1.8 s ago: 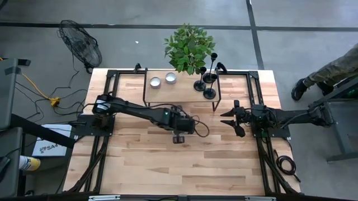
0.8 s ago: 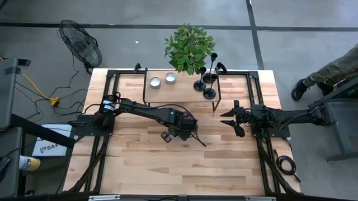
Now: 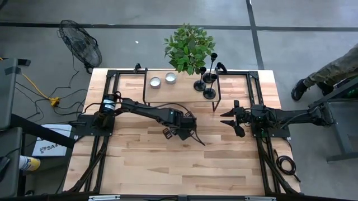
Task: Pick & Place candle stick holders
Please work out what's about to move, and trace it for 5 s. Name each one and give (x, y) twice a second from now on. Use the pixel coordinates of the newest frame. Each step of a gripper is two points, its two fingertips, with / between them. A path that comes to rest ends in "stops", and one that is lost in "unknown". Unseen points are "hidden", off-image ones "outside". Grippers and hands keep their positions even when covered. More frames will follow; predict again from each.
silver tealight candle holder: hidden hidden hidden hidden hidden hidden (173, 132) (174, 131) (174, 129) (175, 126) (177, 113)
robot's left gripper: (186, 125)/(181, 129) (185, 126)/(180, 129) (185, 127)/(180, 130) (185, 128)/(180, 130) (184, 128)/(181, 129) (183, 129)/(182, 129) (179, 129)/(179, 129) (179, 127)/(179, 127) (173, 124)/(173, 124) (174, 119)/(174, 119) (176, 107)/(176, 107)

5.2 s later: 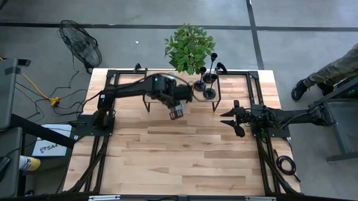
silver tealight candle holder: (178, 107) (174, 93) (170, 93) (170, 92) (170, 93) (168, 94) (167, 94) (166, 93) stops
robot's left gripper: (175, 101)/(175, 101) (172, 89)/(172, 89) (167, 88)/(167, 88) (166, 87)/(166, 87) (167, 90)/(167, 90) (167, 88)/(167, 88) (164, 89)/(164, 89) (162, 87)/(162, 87) stops

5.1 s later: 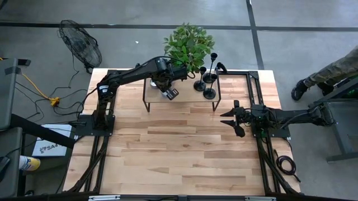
robot's left gripper: (163, 86)/(163, 86) (162, 86)/(162, 86) (161, 86)/(162, 86) (163, 82)/(164, 84) (167, 82)/(169, 86) (156, 88)/(158, 93) (143, 101)/(146, 107) (141, 117)/(141, 122) (136, 118)/(136, 123) (138, 129)/(136, 134) (138, 137)/(135, 141)

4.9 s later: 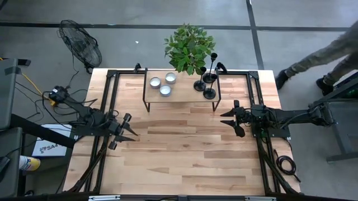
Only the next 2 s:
robot's left gripper: (137, 136)/(135, 140) (141, 131)/(139, 136) (144, 122)/(143, 127) (144, 119)/(144, 124) (144, 119)/(144, 124)

